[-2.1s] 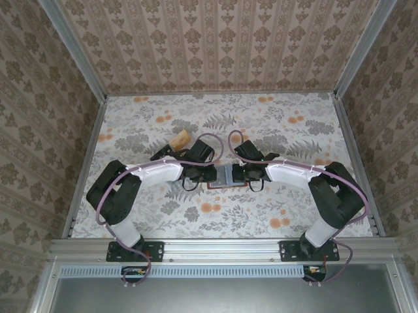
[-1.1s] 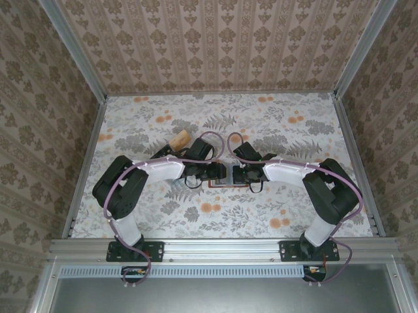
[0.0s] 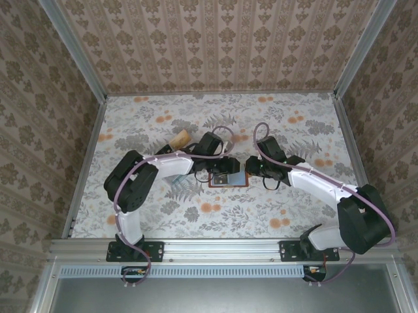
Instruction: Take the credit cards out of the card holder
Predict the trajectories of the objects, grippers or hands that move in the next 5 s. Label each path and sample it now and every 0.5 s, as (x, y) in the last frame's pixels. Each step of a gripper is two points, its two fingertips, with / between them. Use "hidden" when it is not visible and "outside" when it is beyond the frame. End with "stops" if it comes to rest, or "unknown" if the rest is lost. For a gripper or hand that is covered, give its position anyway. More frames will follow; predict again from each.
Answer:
robot's left gripper: (231, 171)/(239, 170) (213, 170)/(220, 169) (216, 175)/(224, 174) (219, 175)/(227, 173) (219, 174)/(228, 173) (216, 175)/(225, 173) (218, 175)/(230, 173) (223, 174)/(236, 172) (234, 172)/(244, 171) (237, 174)/(249, 173) (218, 175)/(218, 175)
robot's right gripper: (248, 166)/(252, 167) (236, 166)/(241, 167) (241, 170)/(246, 171) (243, 178)/(247, 178) (243, 178)/(247, 178) (243, 178)/(247, 178) (243, 178)/(247, 178) (242, 177)/(247, 178) (252, 175)/(258, 176) (257, 174)/(264, 176) (238, 172)/(242, 173)

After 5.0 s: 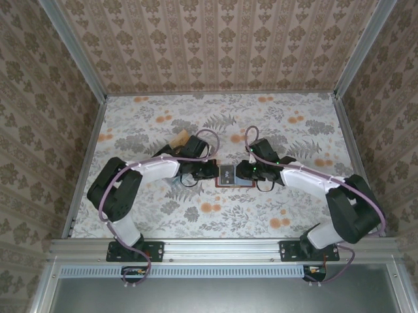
black VIP card: (227, 175) (227, 175) (227, 175) (230, 174) (229, 173) (230, 173) (241, 172) (246, 167) (238, 155) (233, 146) (233, 145)
robot's left gripper: (218, 175)/(218, 175) (217, 178)/(217, 178) (218, 179)/(218, 179) (218, 179)/(218, 179) (218, 179)/(218, 179) (218, 179)/(218, 179) (218, 179)/(218, 179) (213, 177)/(222, 175) (218, 155)/(223, 151) (224, 148)/(227, 145) (227, 144)/(227, 144)
robot's right gripper: (238, 172)/(241, 173) (233, 177)/(237, 178) (232, 178)/(236, 179) (237, 177)/(237, 177) (235, 176)/(239, 177) (236, 175)/(237, 176) (248, 174)/(248, 174) (252, 169)/(253, 169) (245, 156)/(245, 156) (240, 149)/(241, 150) (240, 149)/(240, 149)

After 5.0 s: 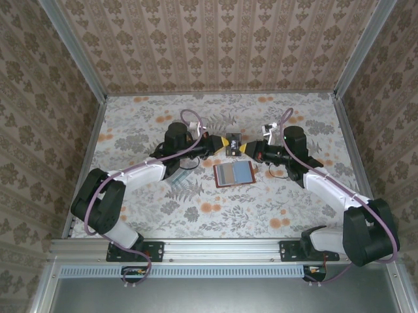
black VIP card: (233, 145) (228, 153) (191, 155) (164, 157) (160, 157) (161, 157) (161, 158) (161, 158) (160, 157) (160, 156) hidden
robot's left gripper: (227, 144)/(227, 144) (222, 150)/(222, 150) (187, 153)/(187, 153) (160, 151)/(160, 151) (162, 149)/(162, 149) (163, 153)/(163, 153) (163, 153)/(164, 154) (160, 153)/(165, 159) (155, 143)/(165, 153) (142, 129)/(166, 138) (172, 148)/(188, 148)
robot's right gripper: (240, 149)/(240, 149) (236, 150)/(247, 157) (235, 149)/(248, 152) (229, 150)/(243, 151) (226, 150)/(241, 151) (225, 150)/(240, 151) (225, 150)/(240, 151) (225, 150)/(240, 151) (225, 150)/(240, 151) (228, 152)/(241, 153) (241, 167)/(246, 167)

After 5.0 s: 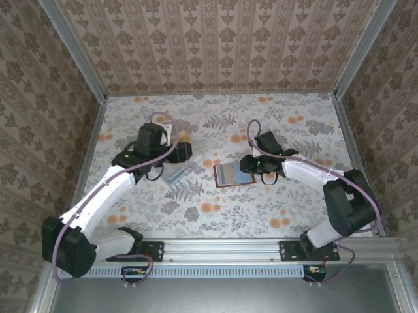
robot's left gripper: (173, 149)/(189, 148) (205, 167)/(216, 165) (216, 173)/(223, 170) (218, 177)/(225, 174) (221, 176)/(228, 172) (222, 176)/(233, 171) (218, 174)/(229, 170) (219, 177)/(229, 173) (221, 176)/(233, 172) (224, 175)/(236, 171) (226, 173)/(239, 170)
robot's right gripper: (241, 167)/(246, 168) (243, 177)/(246, 177) (242, 177)/(245, 177) (242, 177)/(245, 177) (242, 177)/(245, 177) (242, 177)/(245, 177) (242, 177)/(245, 177) (242, 177)/(245, 177) (242, 177)/(245, 177) (242, 177)/(245, 177) (242, 175)/(250, 176)

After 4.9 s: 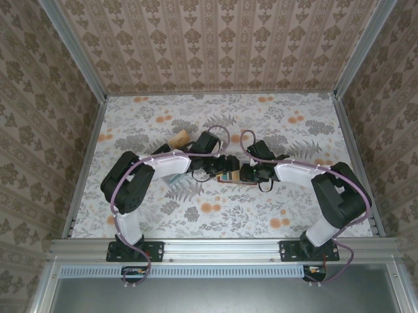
robot's left gripper: (226, 173)/(238, 169) (227, 174)/(239, 170) (236, 169)/(247, 166) (246, 168)/(257, 165) (247, 170)/(258, 166) (240, 165)/(249, 162) (225, 170)/(225, 170) (224, 175)/(224, 175) stops
robot's right gripper: (242, 176)/(248, 177) (248, 169)/(257, 170) (258, 175)/(265, 176) (260, 171)/(268, 173) (261, 172)/(269, 173) (256, 170)/(263, 172) (239, 172)/(241, 172) stops

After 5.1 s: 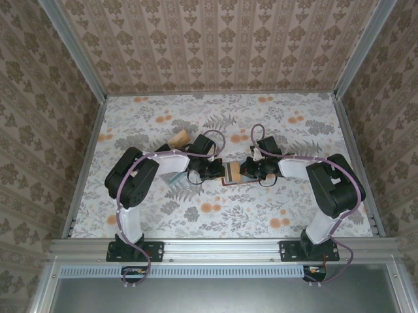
gold card with black stripe: (233, 172) (235, 171) (237, 171) (243, 170) (250, 164) (248, 153) (244, 146) (240, 139) (226, 138) (205, 141) (185, 143)
robot's left gripper: (224, 176)/(224, 176) (224, 176)/(224, 176) (224, 176)/(224, 176) (224, 176)/(224, 176) (222, 176)/(225, 175) (223, 149)/(229, 146) (229, 140)/(231, 137) (231, 140)/(233, 138) (234, 139)/(234, 139) (217, 137)/(217, 137) (183, 142)/(183, 142)
robot's right gripper: (240, 172)/(240, 172) (244, 170)/(246, 172) (242, 172)/(244, 173) (249, 169)/(249, 170) (254, 167)/(254, 167) (250, 147)/(250, 147) (244, 139)/(244, 139) (244, 139)/(244, 139) (242, 138)/(245, 141) (241, 142)/(252, 149) (242, 143)/(254, 148)

